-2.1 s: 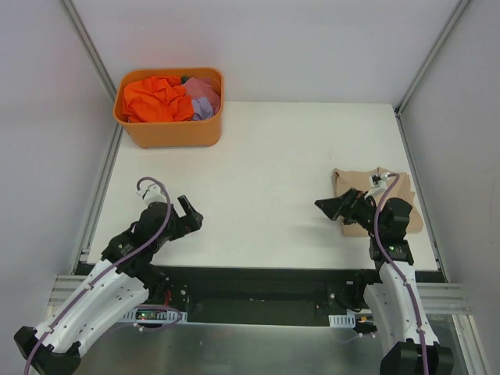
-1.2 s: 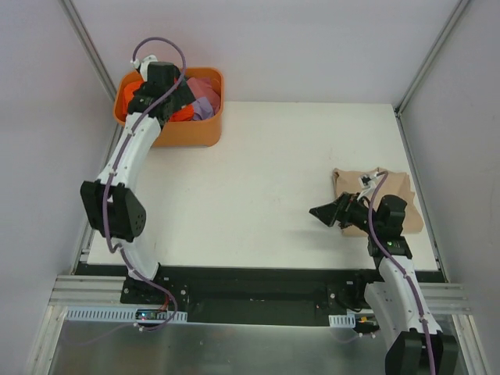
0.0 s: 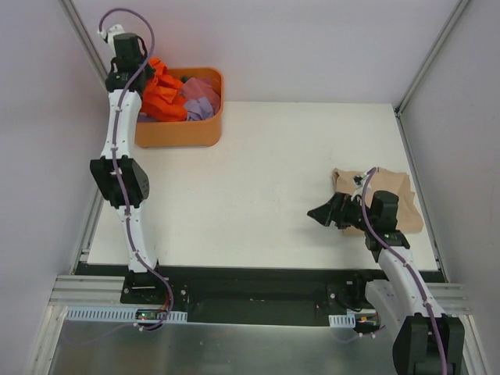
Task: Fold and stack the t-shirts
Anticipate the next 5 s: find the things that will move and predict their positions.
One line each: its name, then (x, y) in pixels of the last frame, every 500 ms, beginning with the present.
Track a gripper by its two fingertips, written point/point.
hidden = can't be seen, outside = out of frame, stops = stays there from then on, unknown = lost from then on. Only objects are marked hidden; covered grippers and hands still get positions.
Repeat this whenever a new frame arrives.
orange t-shirt: (160, 94) (193, 63) (247, 160) (255, 200) (255, 200) (255, 200) (255, 200) (256, 200) (260, 176) (252, 168) (242, 162)
robot's left gripper: (144, 69)/(146, 69) (182, 32)/(184, 32) (203, 127)/(232, 128) (191, 211)/(215, 206) (198, 248)/(219, 238) (205, 248)/(218, 238) (208, 240)/(214, 234) (211, 236)/(212, 235) (200, 175)/(201, 175) (123, 112)/(124, 111) (137, 73)/(138, 73)
robot's right gripper: (308, 212)/(322, 212) (309, 210)/(324, 209) (312, 210)/(328, 210) (307, 215)/(326, 215) (255, 200)/(276, 190) (212, 173)/(227, 157) (225, 167)/(230, 161) (248, 151)/(248, 151) (307, 117)/(307, 117) (370, 106)/(370, 106) (344, 96)/(344, 96)

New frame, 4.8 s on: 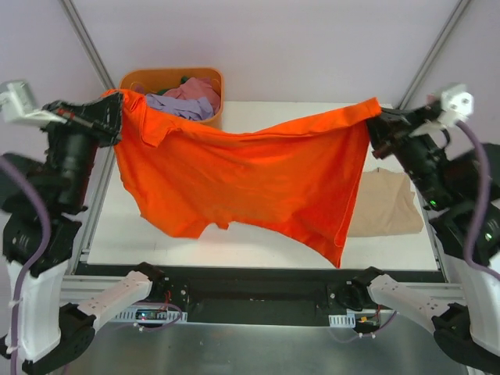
orange t-shirt: (244, 173) (238, 139) (244, 161) (242, 174) (243, 176) (244, 177) (244, 177) (244, 177) (244, 177) (244, 177) (243, 173)
robot's left gripper: (121, 90)/(122, 90) (146, 53)/(147, 52) (162, 176)/(163, 175) (158, 234)/(177, 216) (166, 242)/(186, 224) (177, 238)/(183, 232) (182, 232)/(182, 231) (183, 234)/(184, 234) (183, 234)/(184, 234) (183, 234)/(183, 234) (178, 202)/(178, 201)
robot's right gripper: (360, 104)/(360, 104) (344, 87)/(344, 87) (333, 165)/(337, 164) (320, 210)/(343, 209) (310, 213)/(334, 218) (312, 212)/(337, 217) (310, 213)/(334, 218) (314, 213)/(330, 217) (316, 217)/(328, 220) (317, 216)/(320, 217) (320, 202)/(320, 202)

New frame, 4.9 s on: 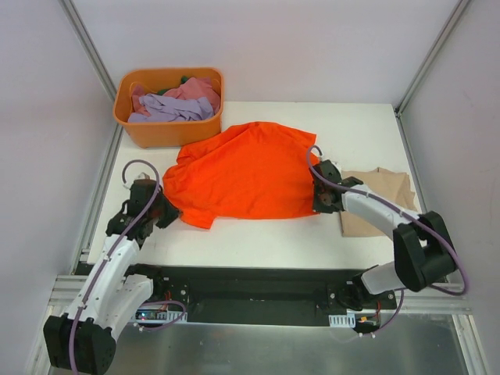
orange t-shirt: (244, 175) (237, 162) (228, 173) (247, 195) (253, 209) (255, 215) (255, 219) (255, 224) (256, 227) stops
robot's left gripper: (180, 212)/(181, 211) (143, 146)/(144, 146) (81, 106)/(81, 106) (125, 79)/(126, 79) (191, 136)/(191, 135) (198, 142)/(199, 142) (194, 165)/(195, 165) (192, 197)/(193, 196) (191, 219)/(192, 218) (187, 240)/(204, 227) (190, 207)/(212, 193)
robot's right gripper: (319, 209)/(319, 209) (341, 152)/(341, 152) (391, 150)/(391, 150) (389, 140)/(389, 140) (337, 159)/(337, 159) (327, 152)/(327, 152) (331, 159)/(331, 159) (335, 172)/(335, 172) (336, 175)/(336, 175) (331, 186)/(345, 187) (305, 179)/(329, 179)

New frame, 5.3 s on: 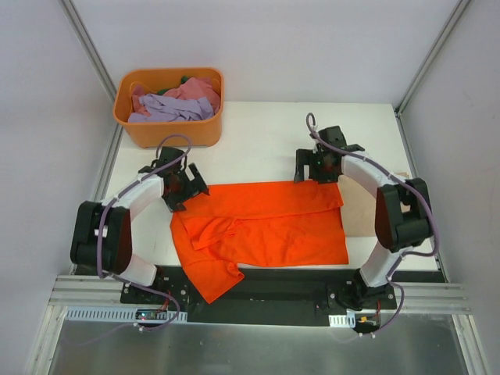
orange t-shirt: (256, 228) (245, 219) (241, 209) (241, 202) stops
robot's left gripper: (186, 207)/(208, 193) (174, 193)/(192, 176) (172, 182)/(190, 165) (171, 180)/(189, 164) (182, 218)/(206, 204) (183, 263)/(196, 255) (186, 266)/(195, 261) (193, 263)/(194, 262) (196, 254)/(197, 254) (197, 245)/(198, 245) (196, 241)/(197, 240)
robot's right gripper: (296, 181)/(318, 182) (296, 177)/(319, 179) (295, 164)/(317, 169) (294, 156)/(315, 161) (301, 187)/(325, 191) (308, 200)/(332, 203) (309, 201)/(333, 205) (309, 204)/(333, 207) (312, 220)/(337, 224) (318, 228)/(333, 231) (321, 232)/(331, 234)

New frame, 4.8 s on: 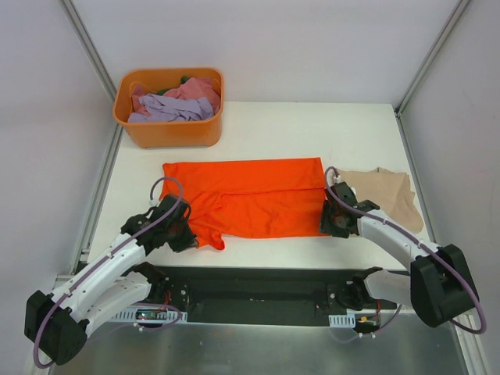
orange t-shirt: (243, 200) (243, 200) (244, 199) (244, 196) (243, 191) (243, 187) (243, 183) (244, 182) (245, 182) (246, 185) (257, 195)
robot's left gripper: (197, 243)/(197, 243) (196, 238)/(197, 237) (196, 231)/(197, 231) (191, 214)/(192, 213) (187, 193)/(187, 193) (183, 181)/(184, 180) (185, 172)/(185, 172) (176, 173)/(197, 164) (184, 182)/(205, 168) (184, 196)/(202, 181) (196, 197)/(214, 182)
robot's right gripper: (321, 231)/(332, 233) (322, 231)/(329, 232) (323, 232)/(323, 232) (318, 215)/(318, 215) (319, 200)/(319, 200) (320, 192)/(320, 192) (319, 184)/(319, 184) (317, 177)/(326, 181) (287, 181)/(311, 183) (290, 195)/(313, 198) (286, 236)/(310, 237)

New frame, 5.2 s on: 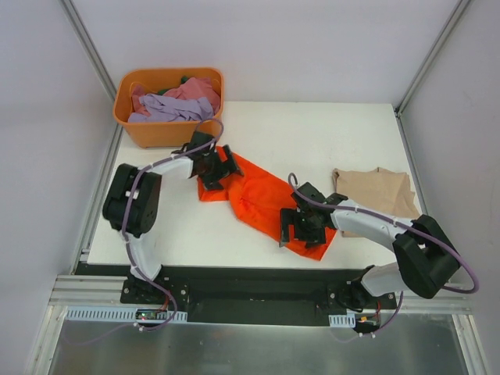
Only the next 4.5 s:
orange t-shirt: (266, 202) (288, 195) (284, 190) (277, 185) stops
robot's left gripper: (223, 186)/(242, 174) (261, 154)/(280, 144) (263, 135)/(280, 124) (255, 127)/(274, 118) (256, 125)/(275, 118) (259, 98)/(282, 94) (226, 176)/(251, 171) (208, 214)/(233, 209) (205, 214)/(230, 208) (204, 212)/(229, 207)
robot's right gripper: (281, 245)/(305, 247) (272, 253)/(296, 253) (244, 244)/(265, 243) (244, 265)/(263, 259) (247, 259)/(266, 248) (270, 244)/(293, 237) (269, 246)/(291, 241) (269, 244)/(283, 242) (270, 243)/(274, 243) (267, 245)/(267, 245)

